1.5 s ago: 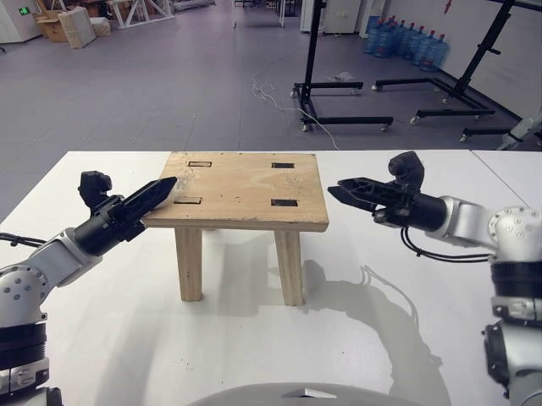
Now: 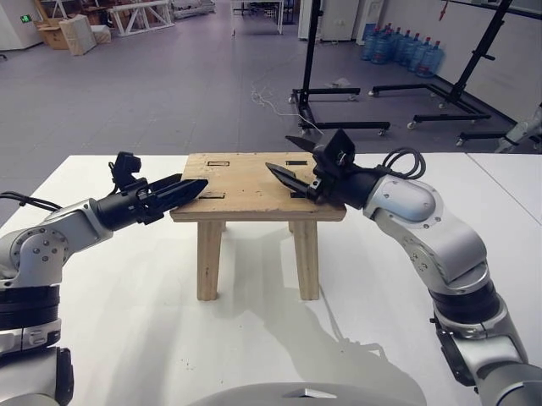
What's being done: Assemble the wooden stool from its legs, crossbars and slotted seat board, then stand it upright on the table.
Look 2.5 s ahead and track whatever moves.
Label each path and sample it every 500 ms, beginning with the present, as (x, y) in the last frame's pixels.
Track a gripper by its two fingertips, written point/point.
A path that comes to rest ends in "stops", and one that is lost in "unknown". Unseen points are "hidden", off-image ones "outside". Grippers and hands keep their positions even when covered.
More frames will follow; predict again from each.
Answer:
wooden stool: (258, 215) (264, 212) (263, 211) (260, 196) (257, 181) (256, 172)
left gripper: (182, 174)/(207, 181) (151, 184)/(171, 185) (187, 176)/(224, 213) (177, 160)/(220, 188) (166, 144)/(216, 162) (160, 134)/(213, 147)
right gripper: (285, 136)/(265, 163) (291, 137)/(273, 163) (311, 134)/(288, 162) (318, 128)/(291, 150) (325, 123)/(295, 138) (329, 119)/(297, 130)

